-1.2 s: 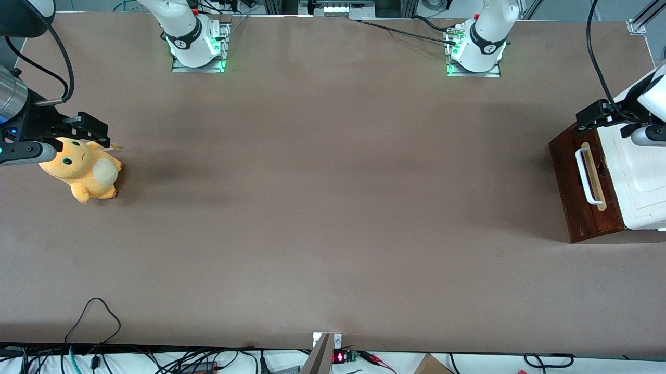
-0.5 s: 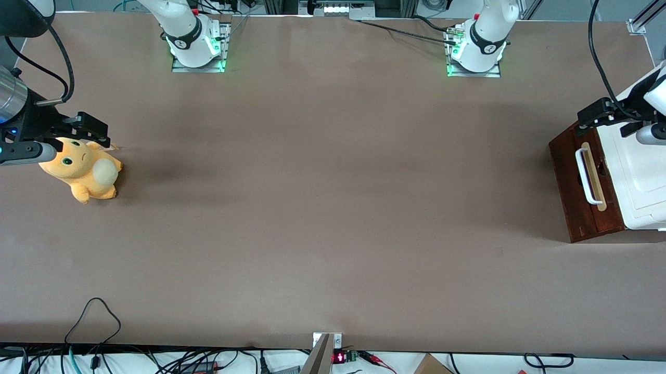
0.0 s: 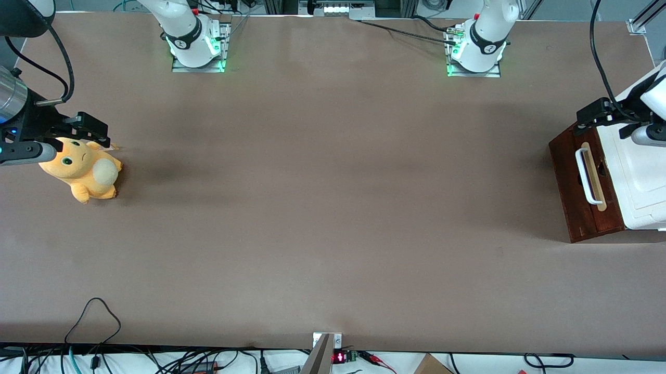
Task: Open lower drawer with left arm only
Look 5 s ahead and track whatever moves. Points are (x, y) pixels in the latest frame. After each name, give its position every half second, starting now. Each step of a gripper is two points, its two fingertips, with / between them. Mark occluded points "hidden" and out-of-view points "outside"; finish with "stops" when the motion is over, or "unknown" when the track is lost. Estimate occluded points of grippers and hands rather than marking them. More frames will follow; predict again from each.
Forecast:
gripper: (576, 131)/(619, 135) (577, 135)/(627, 134) (567, 145)/(612, 131) (551, 156)/(580, 141) (550, 162)/(571, 149) (562, 164)/(582, 152) (573, 169)/(592, 158) (576, 170)/(591, 162) (577, 170)/(591, 162) (584, 170)/(596, 164) (586, 171)/(597, 166)

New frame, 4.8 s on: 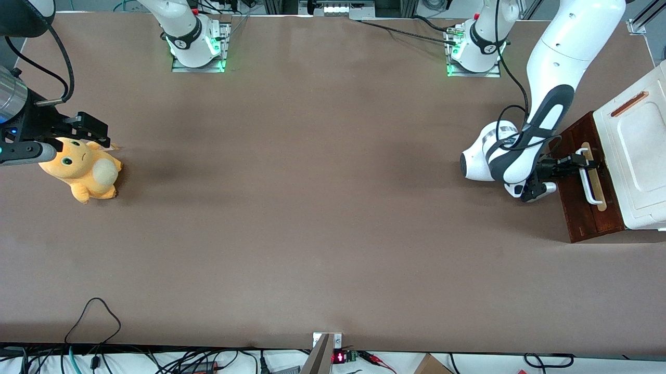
lower wooden drawer with white handle: (618, 176) (618, 176) (618, 176) (618, 176) (617, 176) (613, 176) (599, 176) (586, 177) stops
gripper: (586, 170)/(597, 165) (586, 175)/(597, 169) (588, 175)/(598, 170) (590, 175)/(597, 171) (592, 174)/(596, 172) (588, 175)/(592, 173) (569, 177)/(572, 175) (554, 178)/(558, 176) (549, 181)/(556, 177) (539, 187)/(560, 176) (524, 182)/(561, 175)

